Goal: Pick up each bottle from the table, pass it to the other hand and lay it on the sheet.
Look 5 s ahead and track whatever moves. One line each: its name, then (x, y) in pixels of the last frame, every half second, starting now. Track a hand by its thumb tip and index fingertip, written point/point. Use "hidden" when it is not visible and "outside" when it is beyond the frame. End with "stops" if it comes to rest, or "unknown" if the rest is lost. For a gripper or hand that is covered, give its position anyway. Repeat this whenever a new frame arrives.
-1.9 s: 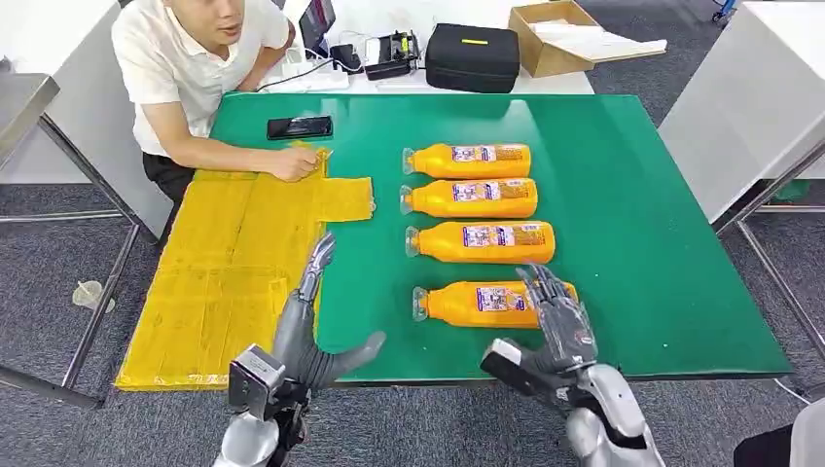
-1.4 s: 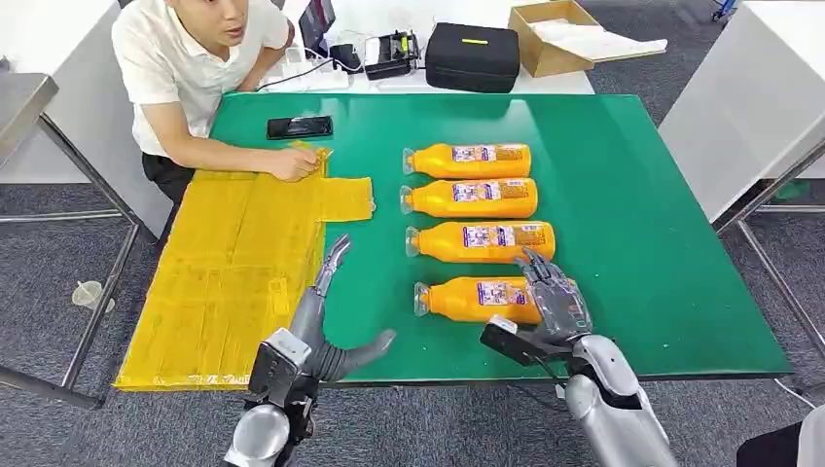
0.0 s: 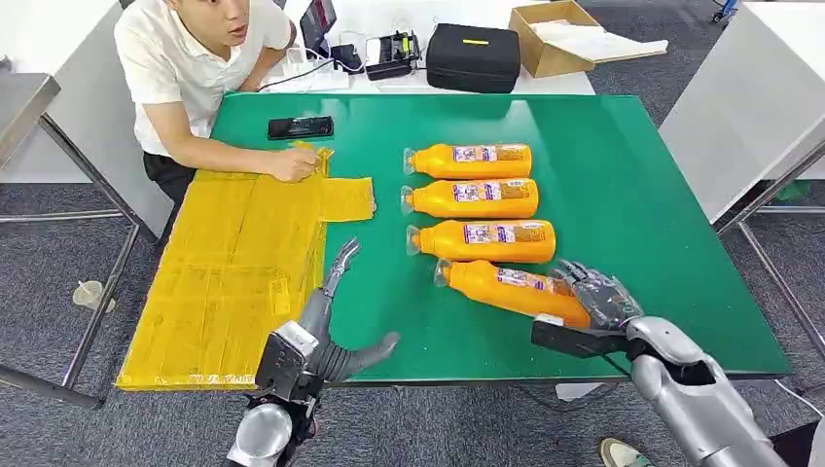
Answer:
orange detergent bottle: (518, 293) (516, 289) (516, 294) (514, 292) (513, 289) (504, 284) (494, 278) (480, 258) (434, 243) (404, 251) (381, 265)
left robot hand: (397, 335)/(357, 240) (404, 338)/(365, 240) (405, 337)/(367, 239) (406, 335)/(368, 237) (407, 334)/(369, 236) (404, 330)/(362, 233) (400, 326)/(355, 230) (385, 316)/(340, 228) (375, 321)/(346, 248) (369, 317)/(344, 244) (362, 309)/(339, 234)
right robot hand: (539, 323)/(549, 271) (536, 311)/(552, 255) (528, 320)/(547, 264) (531, 321)/(549, 270) (534, 321)/(552, 276) (533, 321)/(542, 271) (531, 321)/(533, 267) (516, 305)/(519, 246) (466, 295)/(473, 229) (436, 308)/(444, 240) (412, 325)/(421, 257)

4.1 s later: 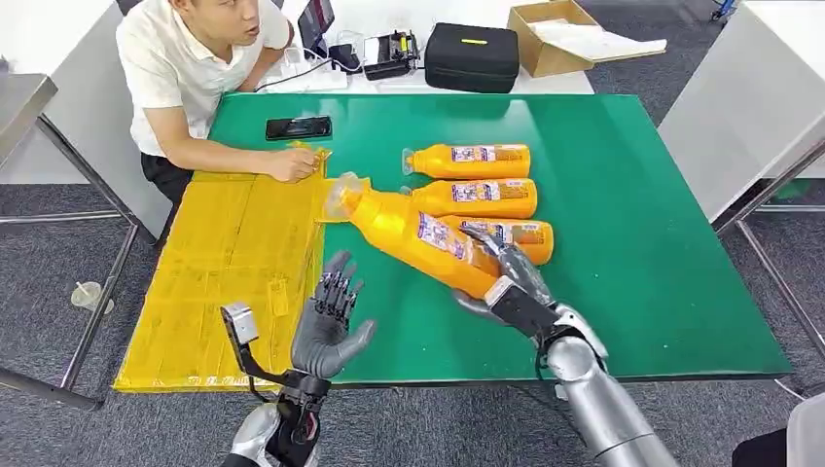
orange detergent bottle: (423, 240) (399, 254) (376, 268) (357, 278) (357, 278) (361, 280) (366, 286) (354, 281) (335, 266) (310, 262) (289, 278)
left robot hand: (374, 323)/(348, 253) (367, 315)/(343, 242) (361, 308)/(338, 232) (357, 301)/(336, 224) (366, 300)/(346, 229) (386, 304)/(366, 231) (392, 310)/(372, 238) (381, 304)/(351, 235) (360, 296)/(319, 234) (335, 288)/(318, 225) (328, 299)/(323, 242)
right robot hand: (455, 294)/(463, 226) (431, 311)/(439, 243) (407, 328)/(416, 261) (387, 342)/(397, 275) (384, 342)/(394, 275) (382, 345)/(395, 278) (380, 357)/(396, 282) (391, 346)/(409, 260) (459, 286)/(519, 218) (502, 253)/(581, 190) (491, 251)/(567, 182)
human hand on the right: (246, 84)/(239, 93) (246, 83)/(238, 92) (245, 83)/(238, 92) (245, 83)/(237, 91) (243, 83)/(235, 90) (243, 83)/(235, 91) (243, 82)/(235, 91) (233, 78)/(226, 88) (221, 78)/(217, 93) (220, 89)/(216, 105) (225, 91)/(219, 106)
second person's hand: outside outside outside outside outside outside outside outside outside (802, 164)/(777, 185) (763, 169)/(733, 193)

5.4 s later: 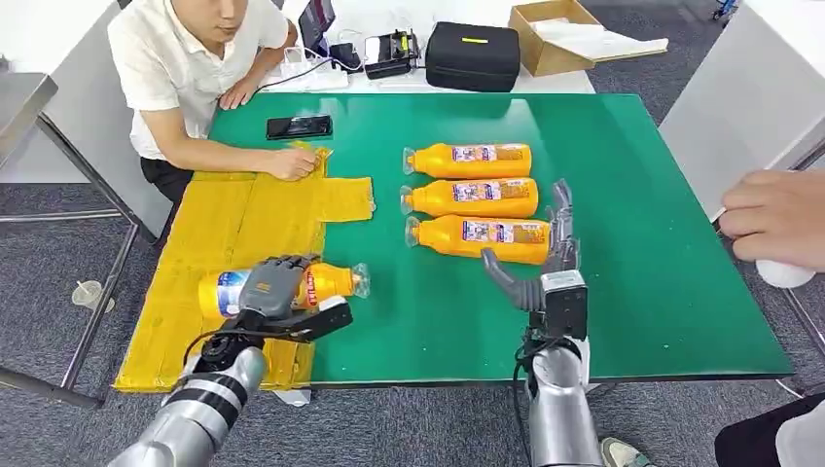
orange detergent bottle: (280, 289) (276, 286) (273, 278) (272, 276) (272, 280) (272, 280) (272, 280) (272, 280) (267, 277) (271, 225) (276, 173)
orange detergent bottle: (483, 239) (483, 239) (483, 239) (483, 239) (483, 239) (483, 239) (487, 277) (495, 294) (494, 293) (493, 289) (493, 285)
left robot hand: (322, 307)/(318, 255) (317, 306)/(313, 252) (316, 298)/(306, 246) (324, 295)/(310, 243) (345, 306)/(338, 239) (368, 312)/(363, 232) (380, 313)/(367, 230) (391, 338)/(358, 244) (391, 339)/(358, 248) (393, 340)/(362, 249) (395, 342)/(365, 251)
right robot hand: (486, 252)/(559, 182) (481, 259)/(548, 191) (482, 268)/(543, 202) (482, 278)/(539, 213) (481, 289)/(536, 226) (472, 303)/(522, 239) (464, 310)/(514, 241) (491, 325)/(522, 252) (498, 330)/(528, 271) (492, 320)/(524, 260) (486, 309)/(520, 249)
human hand on the left: (312, 155)/(316, 164) (312, 155)/(316, 164) (312, 156)/(316, 165) (312, 156)/(316, 165) (315, 154)/(318, 164) (380, 191)/(378, 208) (424, 254)/(418, 273) (432, 255)/(423, 290) (324, 250)/(318, 280) (291, 163)/(293, 181) (259, 77)/(268, 82)
second person's hand: (751, 175)/(723, 200) (723, 192)/(699, 222) (774, 169)/(748, 197) (804, 155)/(777, 182) outside outside outside outside outside outside outside

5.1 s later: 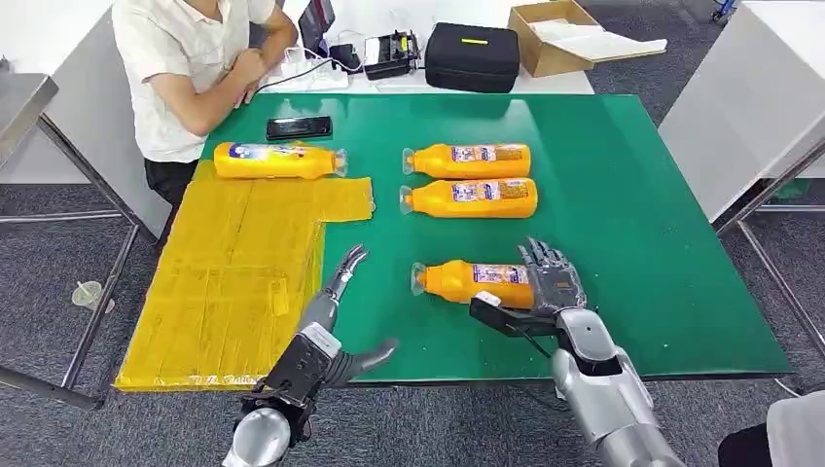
orange detergent bottle: (492, 284) (495, 281) (498, 278) (503, 277) (495, 277) (466, 254) (443, 252) (401, 261) (359, 270) (342, 273) (341, 272)
left robot hand: (396, 342)/(366, 252) (397, 342)/(367, 252) (398, 343)/(368, 252) (401, 344)/(370, 251) (398, 340)/(363, 249) (396, 340)/(365, 248) (394, 334)/(363, 242) (388, 319)/(354, 230) (382, 304)/(345, 218) (380, 298)/(347, 218) (378, 295)/(361, 236)
right robot hand: (485, 307)/(520, 246) (489, 307)/(521, 252) (494, 307)/(522, 258) (508, 311)/(532, 262) (515, 320)/(527, 267) (482, 301)/(496, 245) (458, 301)/(472, 241) (420, 313)/(428, 246) (382, 324)/(384, 252) (365, 330)/(367, 254) (359, 337)/(368, 256)
human hand on the right: (241, 90)/(236, 106) (254, 74)/(255, 86) (267, 57)/(275, 67) (270, 55)/(279, 64) stops

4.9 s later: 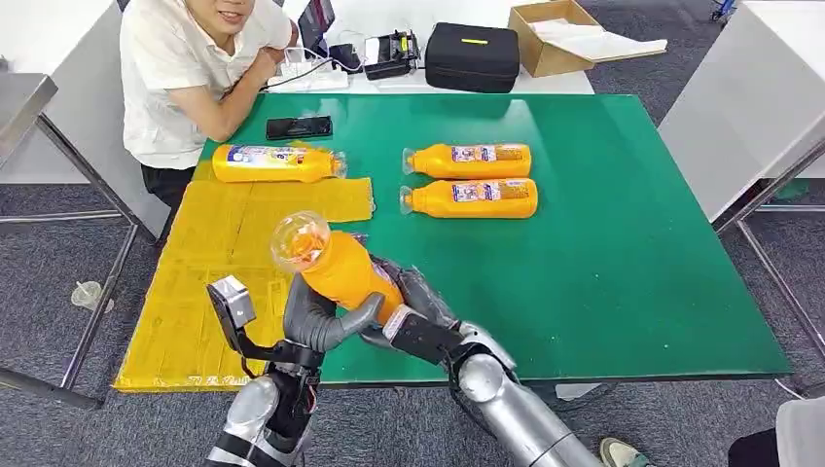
orange detergent bottle: (344, 272) (329, 271) (319, 270) (308, 270) (290, 270) (271, 278) (268, 283) (271, 285) (275, 286) (278, 283) (279, 279)
left robot hand: (382, 297)/(366, 237) (366, 289)/(340, 232) (351, 290)/(333, 234) (336, 291)/(326, 237) (320, 288)/(312, 237) (305, 293)/(296, 244) (302, 297)/(294, 250) (307, 300)/(300, 254) (314, 301)/(311, 251) (320, 296)/(314, 249) (339, 286)/(324, 235)
right robot hand: (361, 333)/(369, 255) (353, 356)/(365, 261) (366, 340)/(386, 249) (378, 325)/(407, 237) (385, 307)/(422, 224) (392, 297)/(432, 216) (395, 295)/(436, 214) (392, 293)/(433, 214) (391, 292)/(431, 215) (394, 292)/(435, 217) (397, 295)/(438, 221)
second person's hand: outside outside outside outside (806, 240)/(785, 267) (797, 249)/(778, 275) (782, 261)/(767, 288) (761, 268)/(749, 293) (761, 270)/(749, 294) outside outside

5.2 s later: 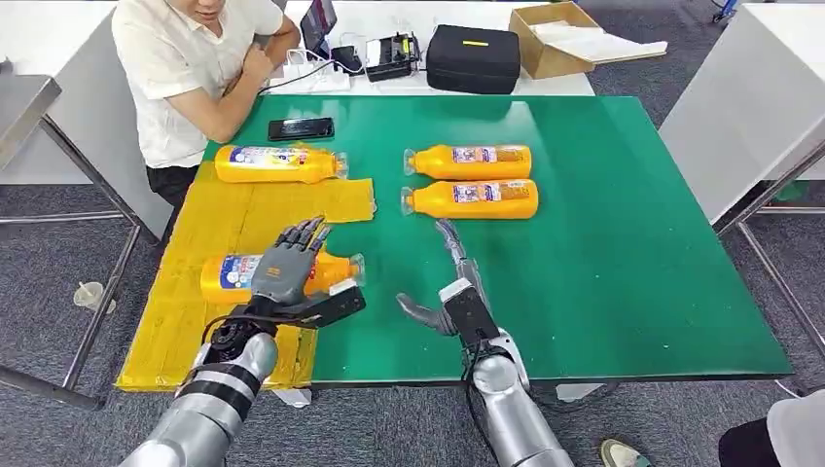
orange detergent bottle: (278, 277) (278, 279) (278, 279) (278, 279) (272, 271) (249, 232) (256, 204) stops
orange detergent bottle: (472, 199) (472, 199) (472, 199) (485, 250) (487, 269) (484, 269) (483, 268) (484, 264) (494, 254) (508, 254) (512, 252)
left robot hand: (351, 281)/(330, 226) (383, 297)/(374, 213) (383, 301)/(349, 218) (402, 326)/(374, 241) (417, 341)/(394, 253) (423, 347)/(402, 257) (423, 347)/(404, 257) (424, 348)/(405, 257) (429, 350)/(412, 259) (432, 349)/(415, 260) (427, 343)/(404, 258)
right robot hand: (398, 297)/(438, 223) (414, 295)/(458, 222) (464, 284)/(507, 214) (488, 284)/(530, 224) (493, 285)/(533, 233) (486, 289)/(517, 239) (481, 287)/(512, 235) (481, 283)/(510, 233) (504, 281)/(523, 241) (533, 293)/(542, 244) (534, 297)/(544, 246)
human hand on the left: (256, 49)/(267, 54) (284, 30)/(293, 39) (423, 188)/(414, 206) (431, 241)/(419, 259) (395, 232)/(400, 256) (307, 211)/(311, 235) (287, 141)/(293, 158) (201, 6)/(208, 1) (206, 23)/(199, 7) (203, 28)/(198, 9) (192, 26)/(187, 9)
human hand on the right: (267, 54)/(271, 68) (242, 89)/(237, 105) (236, 81)/(232, 98) (237, 86)/(234, 103) (236, 88)/(232, 106) (229, 89)/(227, 106) (230, 89)/(228, 106) (238, 88)/(236, 104) (254, 77)/(250, 93) stops

